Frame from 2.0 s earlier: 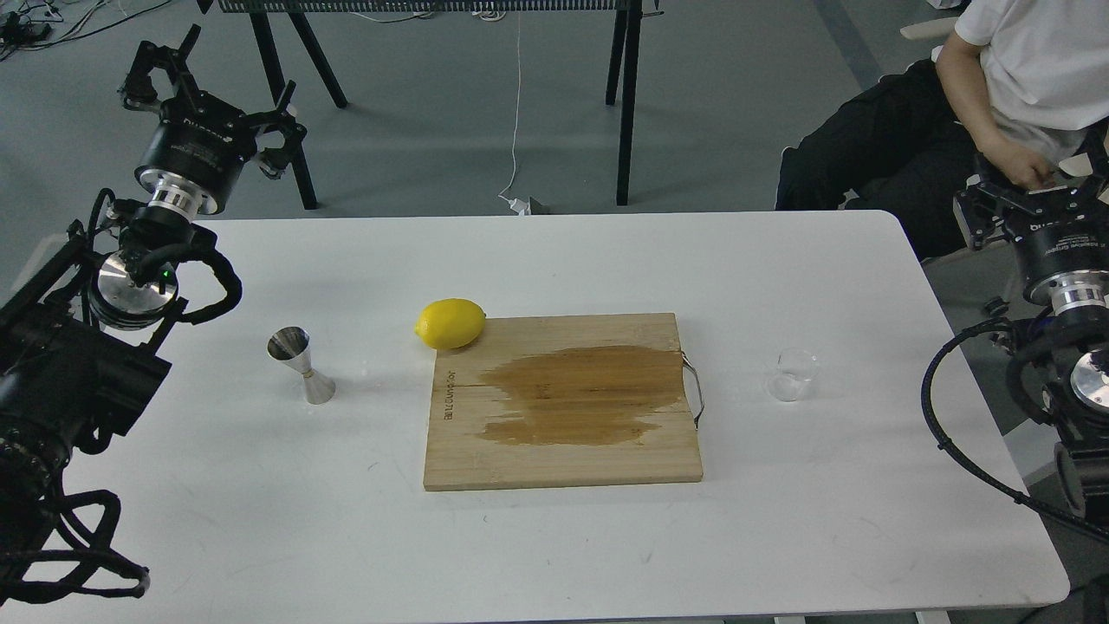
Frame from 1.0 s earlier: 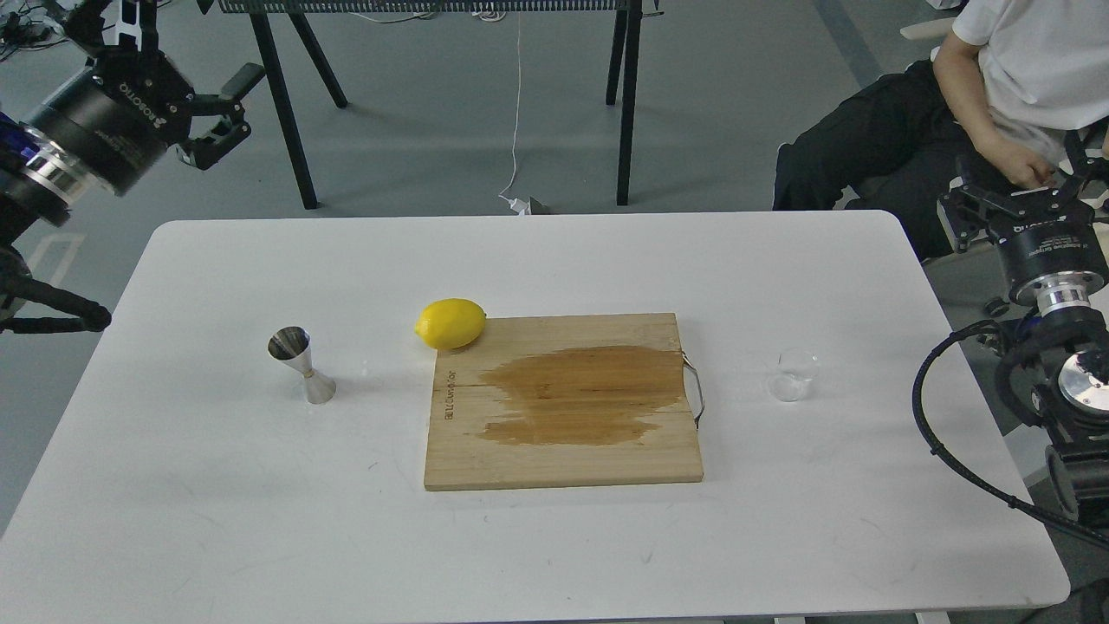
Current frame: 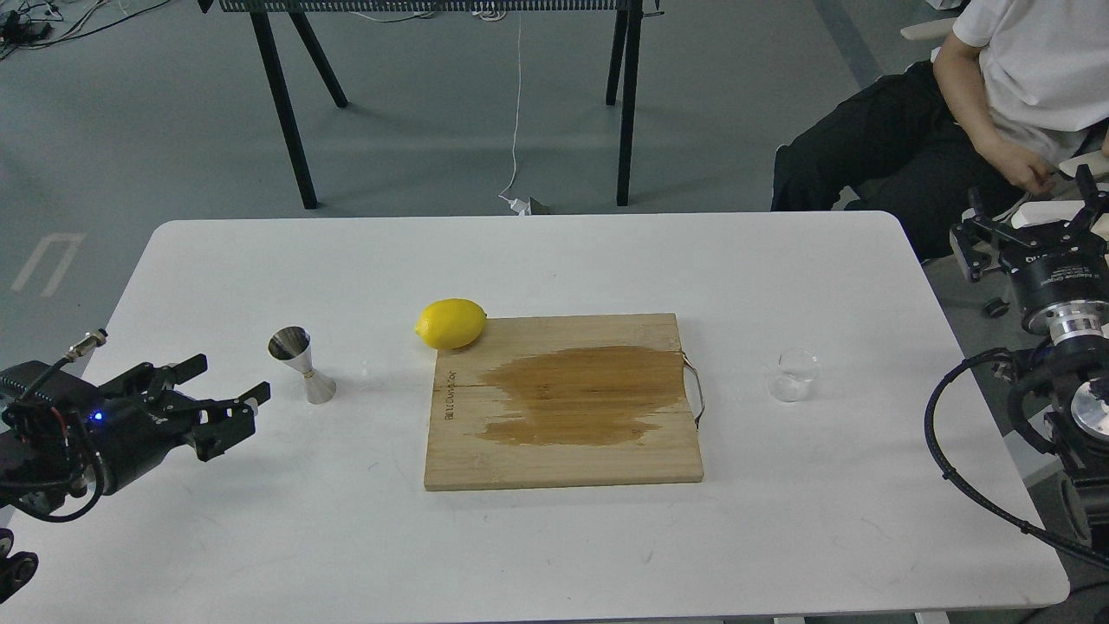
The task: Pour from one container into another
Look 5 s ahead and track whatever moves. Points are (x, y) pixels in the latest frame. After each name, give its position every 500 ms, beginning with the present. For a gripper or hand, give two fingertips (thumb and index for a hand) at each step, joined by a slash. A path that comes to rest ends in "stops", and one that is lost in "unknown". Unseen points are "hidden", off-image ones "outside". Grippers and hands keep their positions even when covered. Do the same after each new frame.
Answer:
steel jigger: (302, 366) (302, 366) (302, 366) (312, 324) (322, 282) (405, 259) (511, 305) (555, 343) (555, 351) (560, 358) (560, 362)
robot's left gripper: (269, 383)/(210, 355) (309, 384)/(260, 363) (327, 373)/(285, 357) (322, 372)/(316, 369) (318, 310)/(313, 308) (493, 237)/(489, 233) (579, 328)/(576, 325) (562, 355)/(559, 352) (573, 362)/(566, 354) (580, 375)/(560, 354) (589, 389)/(553, 349)
robot's right gripper: (1083, 165)/(982, 184) (1081, 170)/(981, 189) (1088, 173)/(987, 192) (1094, 167)/(992, 186) outside/(1007, 186) outside/(1052, 207) outside/(1061, 211) stops

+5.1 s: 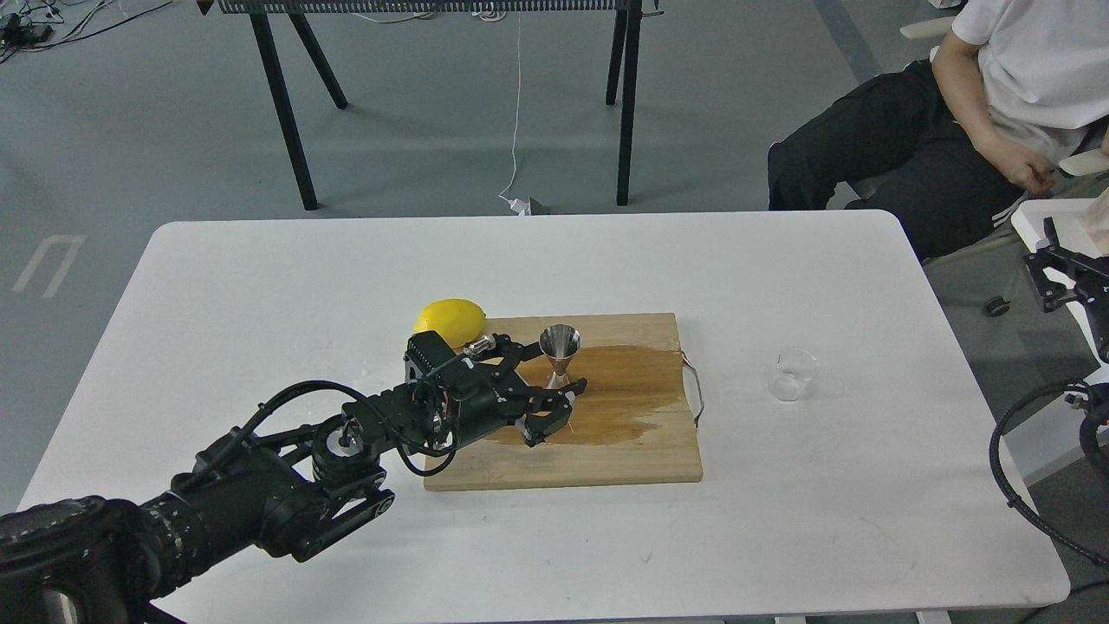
small clear glass cup: (794, 376) (794, 376) (794, 376) (794, 376) (794, 376) (794, 376) (794, 376) (794, 376) (781, 352) (741, 312) (654, 293)
person's hand: (1052, 173)/(1045, 191) (1054, 173)/(1047, 191) (1052, 175)/(1045, 192) (1052, 175)/(1045, 192) (1052, 175)/(1045, 192) (1052, 175)/(1045, 192) (1040, 176)/(1032, 196) (1031, 179)/(1022, 199) stops
robot's left gripper: (581, 388)/(545, 347) (479, 393)/(448, 351) (372, 203)/(332, 206) (194, 37)/(246, 108) (159, 30)/(235, 99) (116, 26)/(199, 92) (117, 32)/(200, 96) (117, 32)/(200, 96) (113, 29)/(197, 93) (107, 28)/(191, 92) (103, 32)/(188, 96)
robot's right gripper: outside/(1059, 215) outside/(1073, 212) outside/(1069, 248) (1052, 322)/(963, 341) (929, 377)/(856, 387) (872, 380)/(805, 395) (828, 375)/(768, 389) (817, 361)/(781, 368) (805, 359)/(775, 366) (742, 299)/(711, 316) (648, 258)/(625, 285)

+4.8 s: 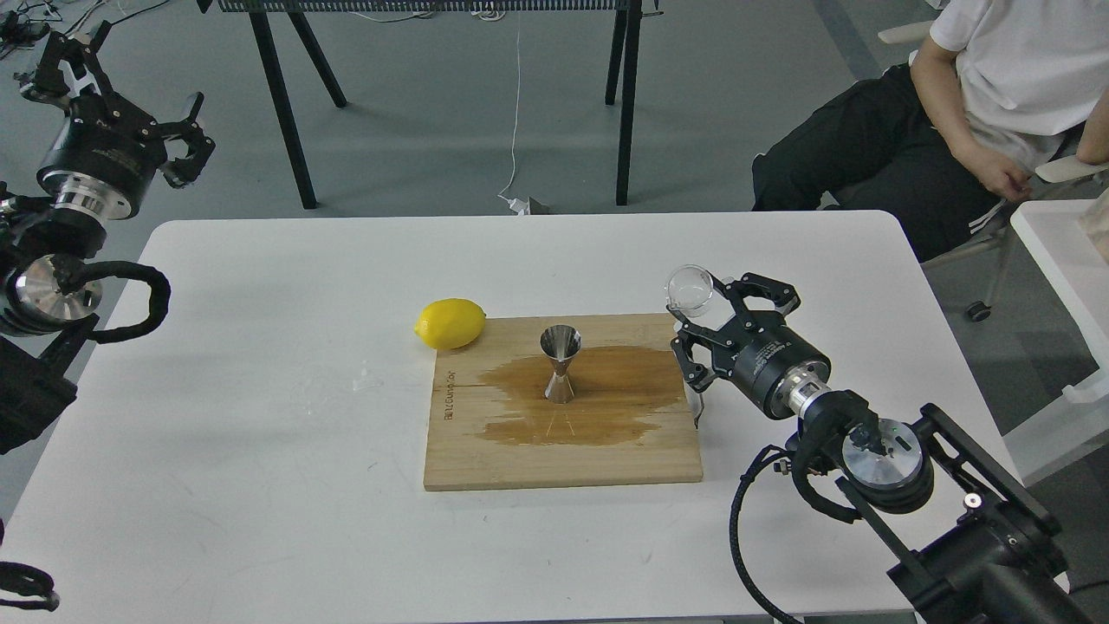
small clear glass cup: (693, 293) (615, 293) (576, 300) (582, 302) (579, 295) (572, 294) (564, 293) (561, 295) (569, 287) (657, 255) (774, 298)
robot's left gripper: (106, 30)/(190, 95) (101, 33)/(186, 97) (102, 36)/(186, 100) (95, 39)/(180, 103) (92, 42)/(177, 105) (88, 48)/(172, 110) (82, 50)/(168, 112) (79, 53)/(165, 114) stops
robot's right gripper: (703, 274)/(676, 298) (616, 259)/(597, 289) (584, 267)/(576, 298) (592, 270)/(589, 299) (586, 266)/(586, 292) (574, 268)/(579, 293) (563, 269)/(571, 291) (544, 285)/(557, 301) (560, 266)/(572, 283) (666, 210)/(652, 241) (787, 286)/(759, 303)

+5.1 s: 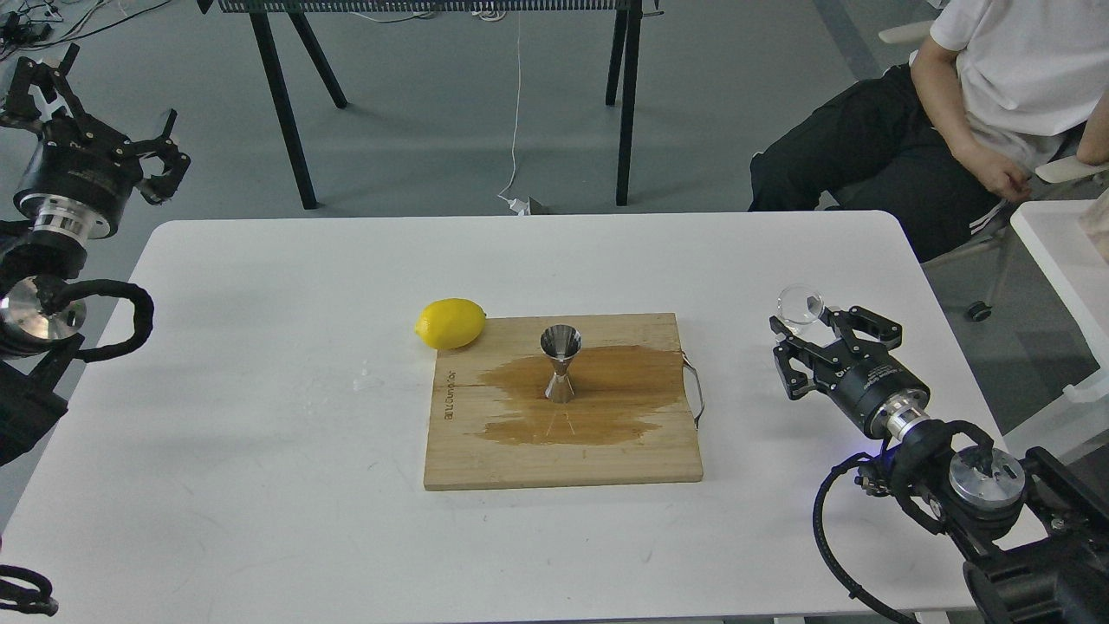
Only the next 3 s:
small clear glass cup: (802, 312) (825, 343) (820, 343) (809, 354) stops
robot's right gripper: (809, 299)/(780, 313) (836, 341)/(806, 345) (828, 340)/(794, 343) (827, 356)/(783, 359) (836, 361)/(776, 365) (910, 293)/(838, 308) (960, 115)/(875, 152)

